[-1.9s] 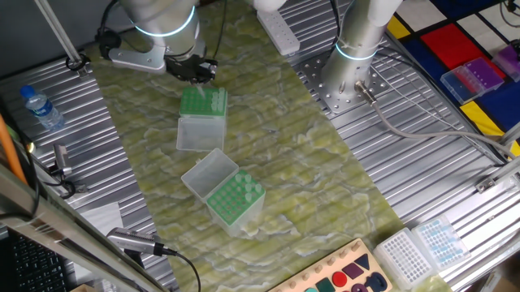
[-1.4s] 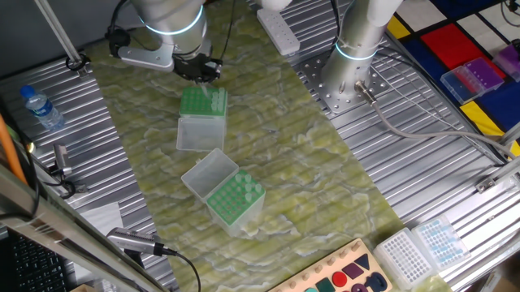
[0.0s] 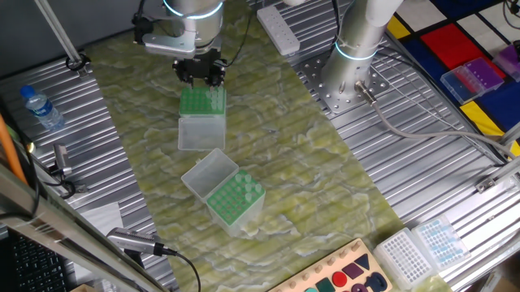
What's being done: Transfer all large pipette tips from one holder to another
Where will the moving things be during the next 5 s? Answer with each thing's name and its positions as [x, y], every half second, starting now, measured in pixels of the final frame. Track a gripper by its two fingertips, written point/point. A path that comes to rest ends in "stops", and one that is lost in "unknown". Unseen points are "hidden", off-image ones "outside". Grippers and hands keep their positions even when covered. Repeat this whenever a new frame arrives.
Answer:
gripper: [209, 88]/[195, 86] [211, 104]/[196, 100] [219, 135]/[211, 130] [231, 167]/[226, 161] [235, 179]/[227, 168] [237, 177]/[234, 172] [238, 180]/[234, 174] [238, 181]/[235, 175] [240, 180]/[236, 174] [239, 179]/[237, 176] [240, 171]/[238, 168]

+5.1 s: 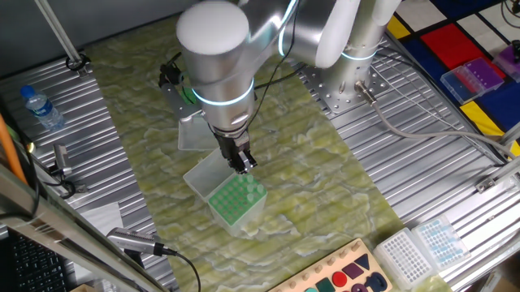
clear pipette tip: [242, 178] [244, 173] [234, 165] [224, 157] [214, 149] [207, 130] [200, 110] [194, 95] [198, 94] [201, 93] [203, 93]
gripper: [241, 170]/[239, 167] [242, 164]/[240, 161] [233, 158]/[230, 155] [220, 151]/[218, 148] [213, 140]/[211, 137] [203, 120]/[199, 118] [192, 99]/[188, 98] [190, 87]/[186, 87] [194, 86]/[190, 86] [198, 85]/[194, 84] [200, 84]/[196, 83]

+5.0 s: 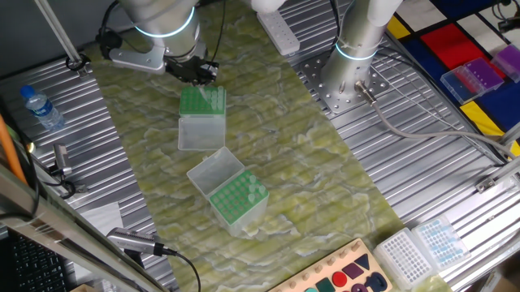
gripper: [200, 84]/[196, 83] [202, 85]/[198, 85] [203, 88]/[199, 87] [206, 89]/[196, 88] [208, 98]/[196, 94] [213, 127]/[207, 123] [236, 166]/[225, 157] [244, 178]/[235, 170] [241, 176]/[235, 171] [244, 176]/[233, 169] [246, 180]/[234, 172]

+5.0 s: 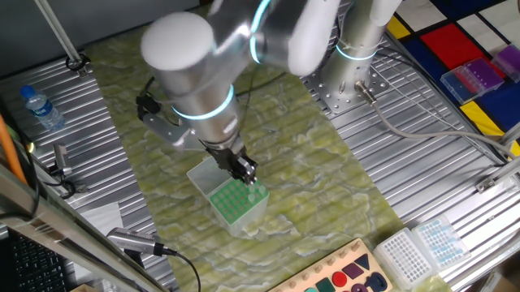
clear pipette tip: [252, 199] [252, 199] [252, 199] [252, 199] [252, 199] [252, 199] [253, 199] [254, 196] [252, 187] [241, 176] [227, 159]
gripper: [245, 178]/[233, 170] [252, 187]/[241, 177] [256, 195]/[244, 186] [257, 199]/[246, 189] [258, 200]/[246, 191] [255, 199]/[249, 194] [253, 198]/[250, 195] [254, 191]/[252, 189] [255, 180]/[252, 177] [244, 171]/[241, 169] [232, 154]/[229, 152]

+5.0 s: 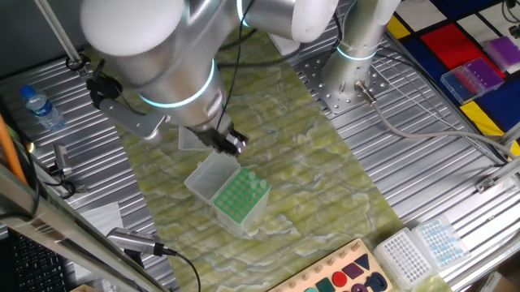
clear pipette tip: [227, 159] [214, 135] [209, 116] [207, 116] [206, 112] [205, 107] [205, 102] [207, 99] [207, 98] [208, 99] [208, 102]
gripper: [229, 149]/[226, 147] [217, 125]/[213, 124] [208, 107]/[205, 106] [205, 108]/[202, 107] [207, 108]/[204, 106] [205, 105]/[202, 103] [202, 93]/[199, 92] [206, 87]/[203, 86] [205, 89]/[202, 88] [205, 91]/[202, 90] [208, 93]/[201, 91]

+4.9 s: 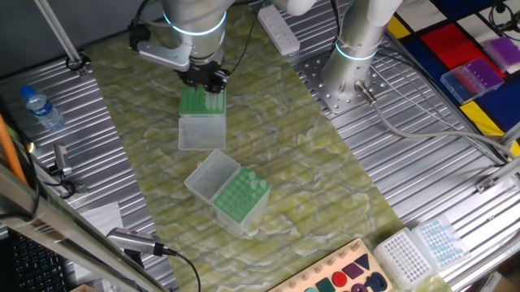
gripper: [207, 92]/[201, 91] [211, 102]/[197, 97] [222, 133]/[209, 125] [241, 158]/[229, 149] [243, 160]/[231, 152] [245, 159]/[230, 154] [260, 167]/[245, 164] [267, 173]/[251, 170] [264, 170]/[249, 167] [263, 173]/[248, 170] [260, 176]/[245, 173]

